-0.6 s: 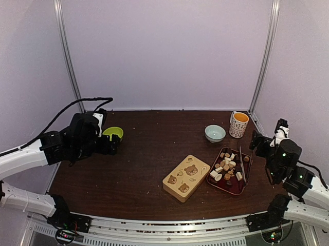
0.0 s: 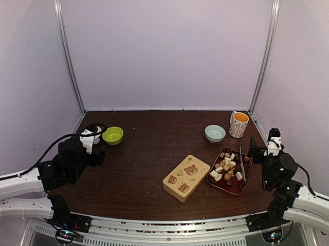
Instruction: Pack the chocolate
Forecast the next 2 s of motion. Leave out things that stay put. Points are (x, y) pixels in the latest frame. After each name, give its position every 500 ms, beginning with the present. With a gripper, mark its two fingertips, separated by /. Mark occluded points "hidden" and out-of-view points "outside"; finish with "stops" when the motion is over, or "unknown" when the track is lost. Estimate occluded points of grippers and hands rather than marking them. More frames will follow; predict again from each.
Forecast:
robot's left gripper: (83, 137)/(104, 146) (66, 135)/(87, 139) (62, 137)/(81, 138) (68, 133)/(86, 135) (64, 132)/(83, 132)
robot's right gripper: (251, 138)/(271, 139) (257, 133)/(275, 135) (251, 137)/(269, 138) (251, 128)/(270, 132) (251, 129)/(270, 132)

